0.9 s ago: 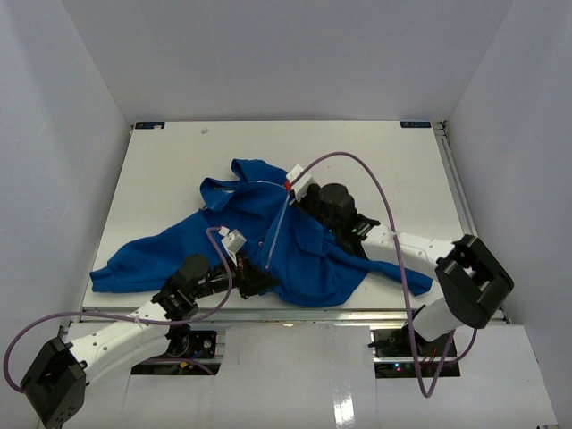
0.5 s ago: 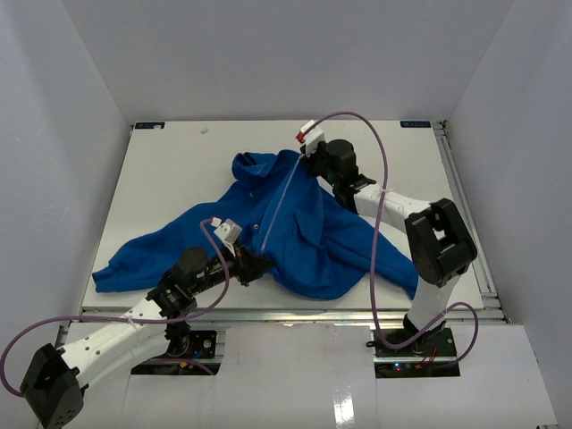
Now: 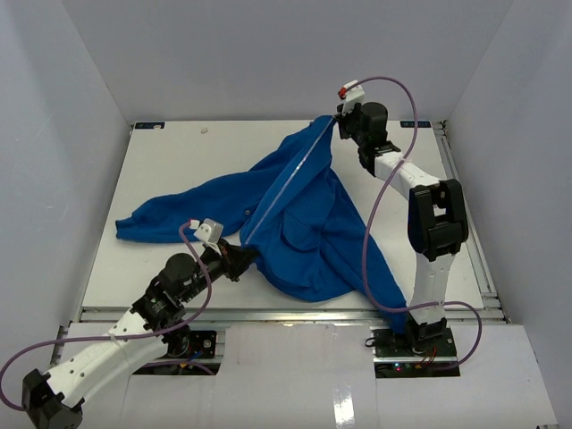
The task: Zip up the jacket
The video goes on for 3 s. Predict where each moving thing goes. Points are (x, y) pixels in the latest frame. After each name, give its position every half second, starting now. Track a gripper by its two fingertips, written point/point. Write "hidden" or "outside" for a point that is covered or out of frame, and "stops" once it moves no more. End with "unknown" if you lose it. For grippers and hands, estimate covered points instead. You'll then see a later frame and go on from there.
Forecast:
zipper pull: (335, 117) (331, 122) (329, 122) (331, 141) stops
robot's left gripper: (257, 251)/(257, 251) (233, 241)/(233, 241) (243, 256)/(248, 255) (243, 221)/(266, 223) (230, 218)/(254, 222) (268, 235)/(286, 253) (258, 231)/(276, 251)
robot's right gripper: (338, 116)/(338, 116) (334, 119)/(334, 119) (337, 121)/(339, 120) (318, 143)/(343, 139) (327, 189)/(354, 189) (333, 225)/(361, 223) (338, 226)/(365, 224)

